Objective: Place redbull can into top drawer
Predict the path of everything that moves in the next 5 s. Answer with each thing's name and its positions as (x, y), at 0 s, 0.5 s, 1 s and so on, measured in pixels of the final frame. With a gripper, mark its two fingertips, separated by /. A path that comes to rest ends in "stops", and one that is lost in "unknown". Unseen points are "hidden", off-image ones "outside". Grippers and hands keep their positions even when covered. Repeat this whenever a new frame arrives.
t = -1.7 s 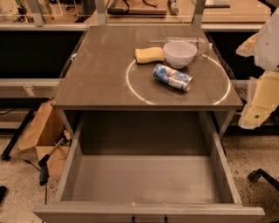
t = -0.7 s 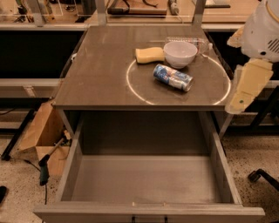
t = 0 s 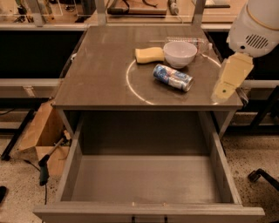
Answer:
robot gripper: (218, 101)/(228, 40) (212, 99)/(226, 41) (211, 98)/(226, 41) (208, 97)/(224, 41) (194, 98)/(209, 42) (182, 99)/(197, 44) (178, 97)/(193, 44) (172, 93)/(187, 42) (167, 89)/(181, 41) (163, 87)/(176, 41) (160, 88)/(172, 45)

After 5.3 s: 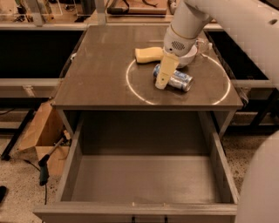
robot gripper: (160, 88)/(171, 47) (161, 92)/(173, 53) (162, 93)/(174, 54) (163, 89)/(175, 49) (164, 86)/(177, 45) (168, 91)/(181, 49) (168, 96)/(182, 54) (166, 98)/(179, 58) (164, 99)/(177, 60) (164, 98)/(176, 63) (165, 95)/(174, 71)

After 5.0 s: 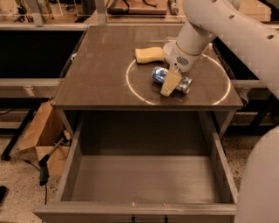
blue and silver redbull can: (172, 80) (171, 81) (171, 81) (180, 83) (189, 86) (198, 101) (200, 116) (195, 129) (190, 136) (185, 143) (182, 146)
robot gripper: (165, 95)/(174, 71) (166, 91)/(173, 76) (166, 91)/(173, 75) (174, 94)/(180, 78) (183, 98)/(188, 80) (191, 113)/(196, 93) (193, 129)/(197, 106) (189, 141)/(191, 119) (185, 148)/(187, 127) (181, 155)/(184, 136) (179, 158)/(181, 140)

